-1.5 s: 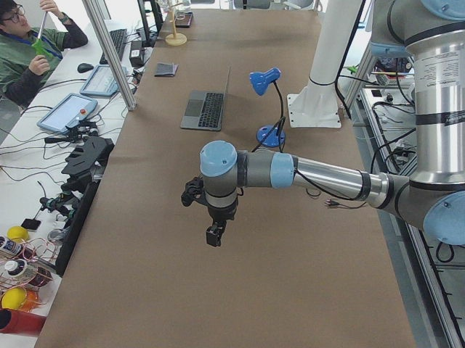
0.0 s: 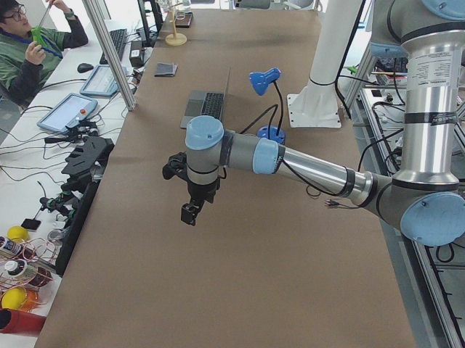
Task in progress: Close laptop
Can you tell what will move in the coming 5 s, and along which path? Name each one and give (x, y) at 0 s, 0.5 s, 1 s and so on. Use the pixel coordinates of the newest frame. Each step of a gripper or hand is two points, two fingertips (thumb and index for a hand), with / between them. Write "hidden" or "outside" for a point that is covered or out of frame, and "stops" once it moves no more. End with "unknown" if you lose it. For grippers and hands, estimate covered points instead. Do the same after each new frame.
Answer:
hand on the left: (33, 43)/(39, 45) (31, 42)/(36, 44) (28, 41)/(33, 43) (24, 39)/(30, 41) (20, 35)/(27, 37) (21, 33)/(28, 35) (21, 31)/(28, 34) (23, 34)/(30, 37) (25, 39)/(32, 42) stops
robot's left gripper: (192, 223)/(209, 203) (161, 202)/(182, 185) (165, 188)/(185, 173) (182, 163)/(198, 149) (209, 141)/(211, 139) (231, 125)/(231, 125) (243, 110)/(243, 110) (240, 101)/(240, 101) (237, 99)/(237, 99) (234, 98)/(234, 98) (224, 97)/(224, 97)
robot's right gripper: (238, 8)/(236, 1) (234, 7)/(231, 1) (236, 12)/(233, 8) (236, 22)/(235, 20) (243, 33)/(243, 33) (249, 48)/(249, 48) (251, 63)/(251, 63) (249, 68)/(249, 68) (244, 67)/(244, 67) (239, 66)/(239, 66) (236, 66)/(236, 66)

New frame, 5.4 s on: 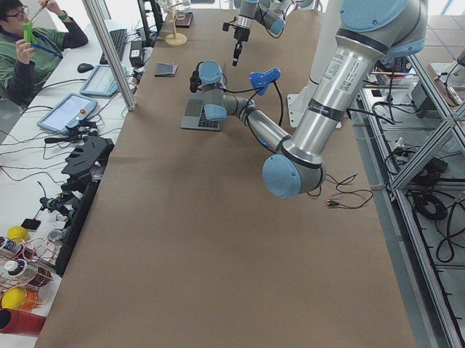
hand on the left: (22, 40)/(30, 43) (21, 40)/(29, 44) (21, 40)/(28, 44) (23, 45)/(30, 48) (33, 53)/(39, 56) (52, 63)/(57, 67) (62, 68)/(67, 72) (62, 68)/(67, 72) (61, 67)/(65, 70) (57, 64)/(62, 65) (54, 61)/(59, 61)
robot's left gripper: (219, 96)/(219, 96) (213, 98)/(213, 98) (210, 100)/(210, 100) (203, 104)/(203, 104) (195, 108)/(195, 108) (187, 116)/(187, 116) (186, 117)/(186, 117) (193, 107)/(193, 107) (190, 124)/(194, 113) (180, 166)/(192, 150) (192, 226)/(205, 205)
robot's right gripper: (234, 67)/(234, 67) (223, 68)/(223, 68) (215, 68)/(215, 68) (210, 71)/(210, 71) (206, 75)/(206, 75) (201, 82)/(201, 82) (200, 84)/(200, 84) (197, 70)/(198, 70) (199, 48)/(201, 42) (216, 24)/(216, 15) (235, 9)/(235, 1)

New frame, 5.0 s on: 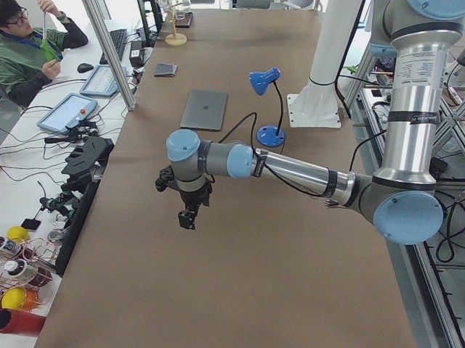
hand on the left: (54, 61)/(59, 61) (51, 58)/(56, 59) (48, 56)/(53, 58) stops
robot's left gripper: (191, 225)/(205, 204) (205, 245)/(216, 221) (206, 239)/(218, 216) (211, 245)/(222, 221) (212, 246)/(222, 222) stops
robot's right gripper: (235, 9)/(234, 1) (243, 9)/(242, 1) (241, 10)/(240, 3) (244, 12)/(243, 6) (246, 11)/(245, 5) (246, 12)/(246, 6) (246, 13)/(245, 7) (245, 12)/(244, 6) stops

